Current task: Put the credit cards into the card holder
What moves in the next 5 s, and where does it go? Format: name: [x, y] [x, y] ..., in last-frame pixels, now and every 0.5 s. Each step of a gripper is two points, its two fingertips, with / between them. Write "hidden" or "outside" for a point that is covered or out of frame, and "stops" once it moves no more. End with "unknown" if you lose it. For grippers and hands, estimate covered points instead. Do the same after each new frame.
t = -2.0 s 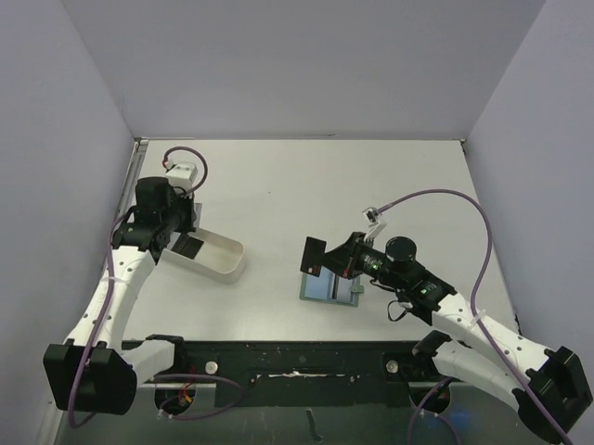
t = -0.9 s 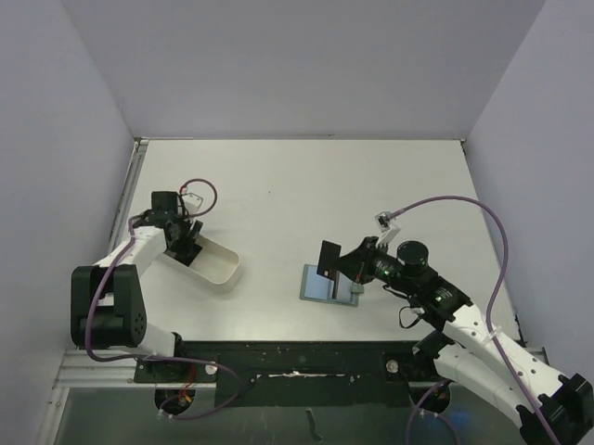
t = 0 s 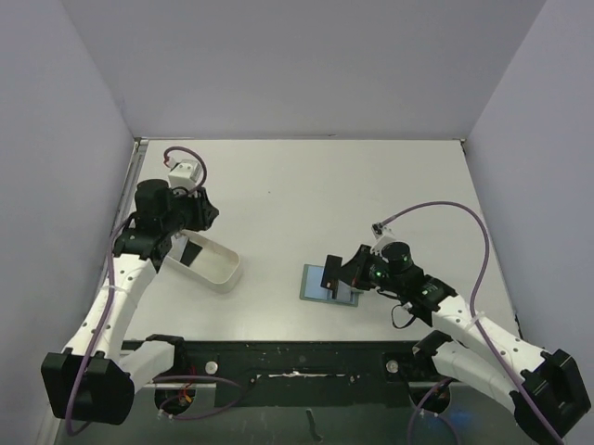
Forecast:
black credit card: [331, 273] [334, 280] [339, 284] [337, 283] [339, 284] [336, 284] stops
robot's left gripper: [212, 210]/[217, 211] [282, 235]/[282, 235] [307, 267]/[307, 267] [305, 278]/[305, 278] [306, 280]/[306, 280] [306, 279]/[306, 279] [305, 281]/[305, 281] [306, 283]/[306, 283] stops
robot's right gripper: [335, 273]/[335, 273] [336, 280]/[336, 280] [342, 284]/[342, 284] [340, 282]/[340, 282] [342, 284]/[342, 284] [339, 283]/[339, 284] [338, 286]/[338, 286] [338, 284]/[342, 285] [339, 284]/[346, 287] [329, 282]/[337, 284] [329, 280]/[338, 283]

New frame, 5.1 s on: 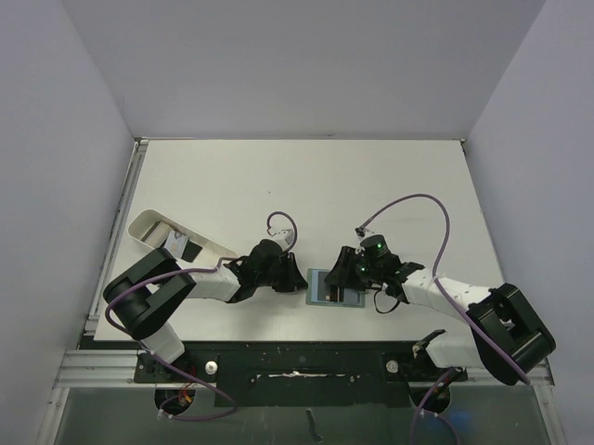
green card holder: [336, 288] [336, 288] [343, 289] [344, 289] [344, 289] [344, 289] [345, 289] [347, 290] [350, 291] [342, 292] [336, 293]
robot's left gripper: [307, 285]/[307, 285] [307, 285]/[307, 285] [307, 284]/[307, 284] [309, 286]/[315, 286] [314, 289]/[322, 287] [314, 288]/[322, 286] [312, 284]/[321, 282] [319, 286]/[326, 283] [333, 282]/[337, 279] stops
robot's right gripper: [327, 280]/[336, 283] [321, 281]/[330, 283] [331, 283]/[342, 286] [351, 278]/[366, 280] [359, 282]/[377, 284] [367, 286]/[377, 286] [374, 286]/[375, 286] [373, 288]/[374, 288] [368, 289]/[368, 289] [348, 285]/[349, 286] [353, 286]/[356, 286]

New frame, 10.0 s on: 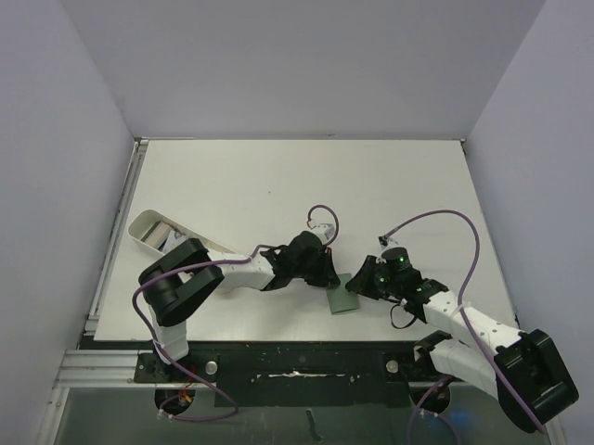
robot's left gripper: [339, 282]/[339, 282] [339, 282]/[339, 282] [339, 282]/[339, 282] [339, 282]/[339, 282] [339, 282]/[339, 282] [337, 281]/[338, 281] [312, 247]/[330, 250] [268, 224]/[290, 232] [262, 242]/[283, 247] [259, 240]/[280, 243] [259, 240]/[280, 243]
robot's right gripper: [347, 286]/[349, 287] [351, 288]/[353, 289] [347, 288]/[349, 289] [346, 288]/[347, 289] [346, 290]/[347, 290] [345, 288]/[346, 288] [342, 262]/[367, 266] [372, 237]/[402, 246] [376, 244]/[405, 255] [377, 246]/[405, 257] [377, 241]/[406, 253]

